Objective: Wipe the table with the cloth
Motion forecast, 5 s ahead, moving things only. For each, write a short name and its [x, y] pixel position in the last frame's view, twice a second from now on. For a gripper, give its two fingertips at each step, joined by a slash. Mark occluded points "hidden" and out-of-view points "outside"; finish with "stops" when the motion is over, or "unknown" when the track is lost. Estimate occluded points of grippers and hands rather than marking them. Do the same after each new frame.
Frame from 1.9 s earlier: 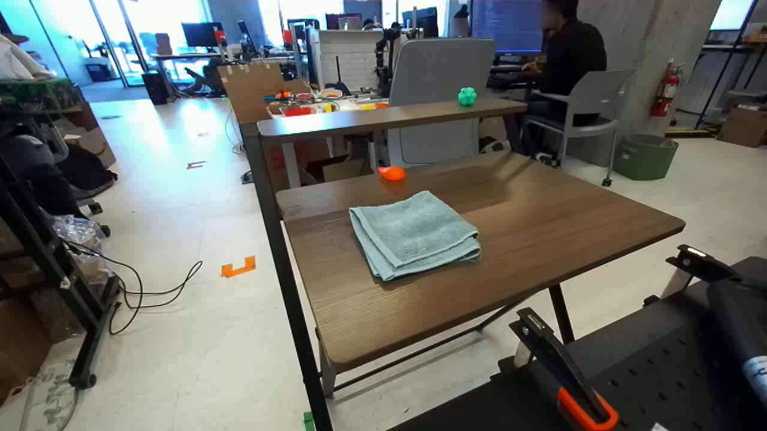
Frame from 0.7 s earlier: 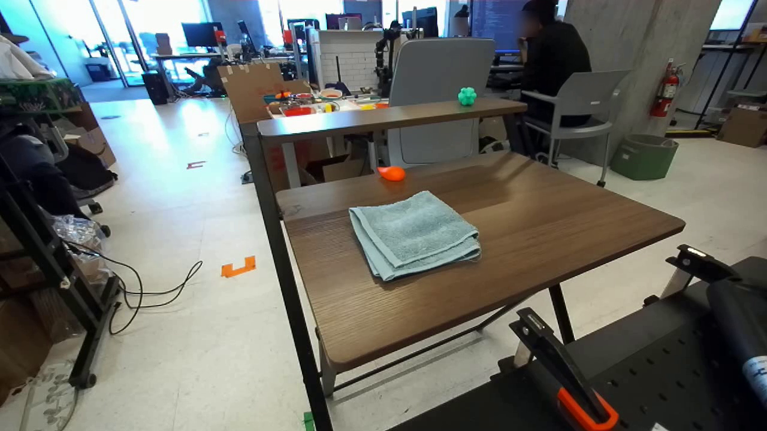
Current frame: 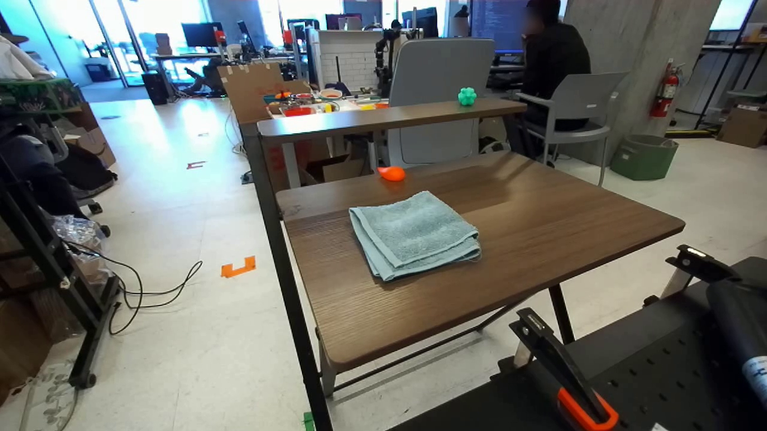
folded light blue cloth: [413, 233] [413, 233] [413, 233] [413, 233] [413, 233] [413, 233] [413, 233] [413, 233] [414, 233] [419, 233] [435, 225]
gripper: outside outside outside [590, 96]/[517, 66] [576, 119]/[504, 91] [508, 157]/[451, 132] [459, 199]/[412, 180] [452, 202]/[410, 182] [425, 235]/[397, 214] [421, 242]/[393, 223] [444, 237]/[425, 220]

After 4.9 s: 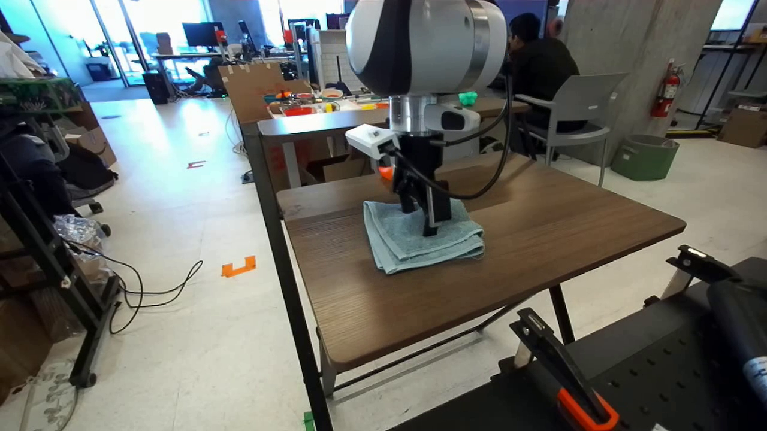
folded light blue cloth: [422, 232] [472, 205] [509, 183] [514, 177] [527, 171] [530, 174] [536, 183] [540, 187] [538, 187] stops
gripper: [431, 240]/[409, 222] [483, 217]/[472, 202] [512, 200]/[513, 185] [507, 195]/[511, 179] [527, 186]/[538, 171] [527, 189]/[530, 172] [562, 188]/[545, 172] [601, 186]/[573, 172] [540, 197]/[527, 179] [527, 210]/[517, 194] [527, 210]/[517, 194]

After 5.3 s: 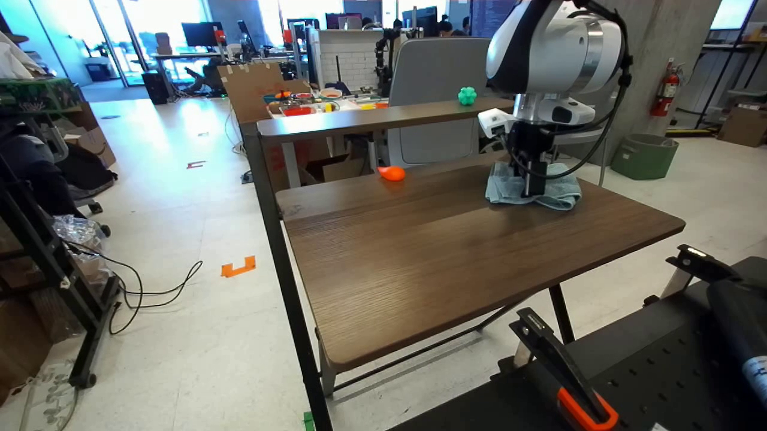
folded light blue cloth: [532, 187] [530, 192] [530, 211] [539, 225] [576, 217] [592, 208] [560, 200] [491, 191] [479, 191] [483, 193] [483, 200]
gripper: [525, 210]/[515, 194] [529, 219]/[509, 202] [531, 244]/[496, 225] [553, 248]/[513, 234] [585, 237]/[552, 224] [598, 230]/[579, 217] [559, 218]/[550, 210] [470, 212]/[471, 198] [456, 208]/[458, 190] [468, 209]/[468, 191] [485, 237]/[468, 214]

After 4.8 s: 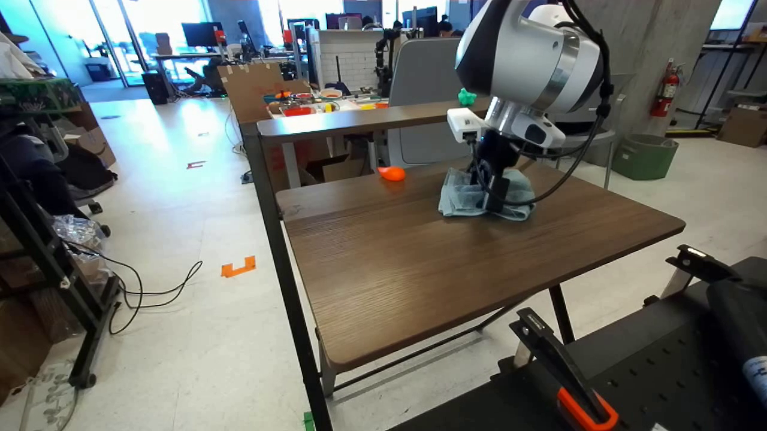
folded light blue cloth: [485, 194] [480, 209] [475, 224] [472, 229] [444, 248] [408, 264] [395, 247] [394, 220] [387, 211] [363, 208] [351, 214]
gripper: [476, 223]/[468, 202] [489, 254]/[463, 229] [480, 257]/[451, 232] [485, 253]/[456, 231] [460, 271]/[422, 252] [423, 302]/[375, 285] [411, 268]/[379, 247] [402, 253]/[376, 232] [408, 237]/[391, 216] [359, 224]/[350, 204] [348, 235]/[339, 216]

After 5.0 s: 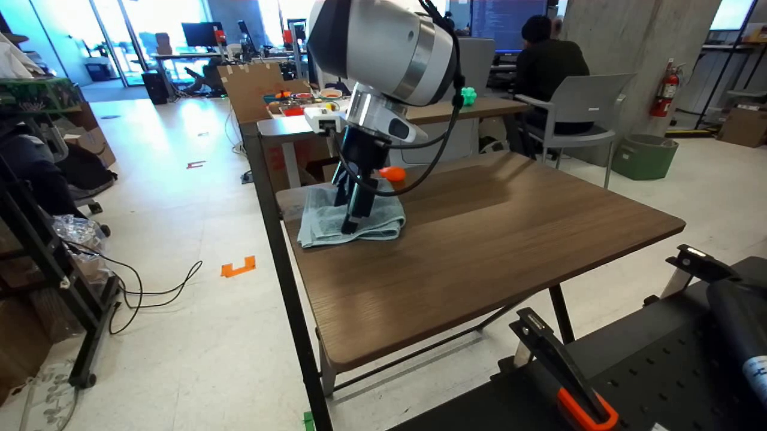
folded light blue cloth: [351, 214] [404, 215] [460, 220] [489, 215] [515, 200] [538, 184] [537, 185] [548, 193] [512, 215] [477, 236] [441, 262]
gripper: [348, 235]/[339, 216] [408, 234]/[389, 212] [478, 239]/[455, 212] [480, 240]/[461, 214] [505, 225]/[501, 206] [518, 206]/[529, 191] [520, 208]/[524, 190] [544, 219]/[532, 191] [558, 242]/[533, 206] [509, 261]/[474, 229] [458, 289]/[413, 266]

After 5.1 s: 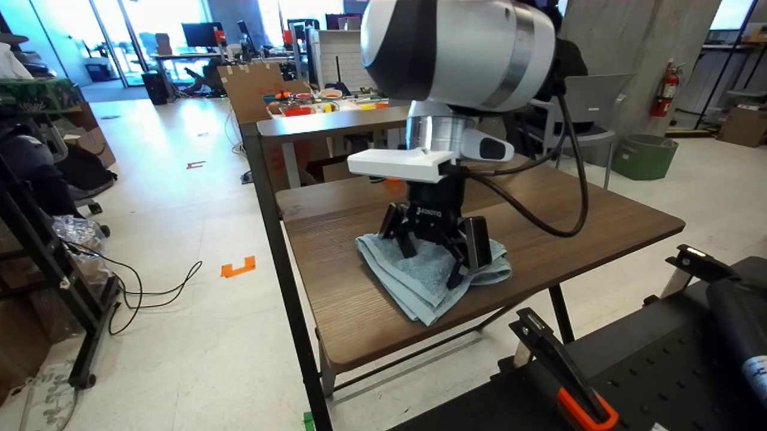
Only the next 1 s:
folded light blue cloth: [431, 271] [425, 260] [452, 226]
gripper: [454, 294]/[407, 275] [440, 268]/[400, 262] [462, 234]/[430, 232]

